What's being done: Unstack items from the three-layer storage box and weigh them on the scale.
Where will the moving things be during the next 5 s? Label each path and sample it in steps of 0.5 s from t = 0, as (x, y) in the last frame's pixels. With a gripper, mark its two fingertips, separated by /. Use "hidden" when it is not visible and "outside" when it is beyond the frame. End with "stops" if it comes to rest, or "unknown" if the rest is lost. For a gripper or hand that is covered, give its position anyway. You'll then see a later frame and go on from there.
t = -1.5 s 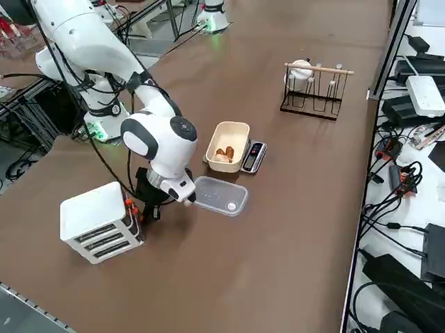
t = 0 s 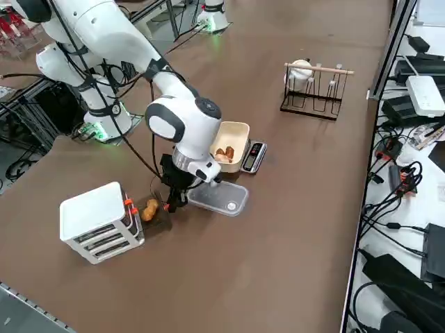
gripper: (171, 209)/(170, 207) (177, 205)/(177, 202) (178, 205)/(178, 201) (188, 202)/(185, 183) (173, 203)/(167, 183) (170, 207)/(157, 189) (168, 211)/(152, 194) (165, 214)/(148, 198) (165, 218)/(148, 202) (162, 219)/(146, 203) (160, 220)/(146, 206)

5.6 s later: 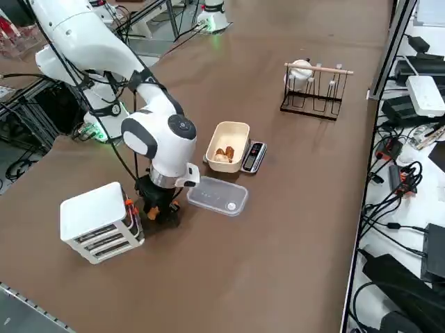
orange-brown ginger-like food piece: (155, 209) (157, 197) (160, 185) (173, 167) (211, 144) (220, 148) (228, 152) (234, 155) stops
gripper: (157, 221)/(148, 212) (156, 222)/(148, 213) (156, 210)/(150, 200) (169, 180)/(165, 168) (199, 151)/(200, 141) (212, 146)/(216, 135) (214, 148)/(221, 127) (192, 166)/(193, 156) (184, 190)/(184, 190) (182, 194)/(182, 193) (174, 197)/(174, 197)

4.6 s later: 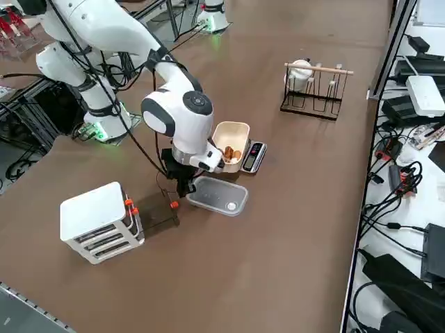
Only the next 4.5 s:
dark translucent drawer with orange handle: (155, 214) (149, 217) (141, 220) (132, 224) (122, 228) stops
gripper: (181, 194)/(181, 193) (171, 200)/(171, 199) (157, 209)/(156, 208) (142, 215)/(142, 214) (141, 215)/(141, 215) (140, 214)/(140, 214) (141, 213)/(141, 212) (166, 194)/(166, 193) (179, 168)/(182, 163) (190, 143)/(206, 124)

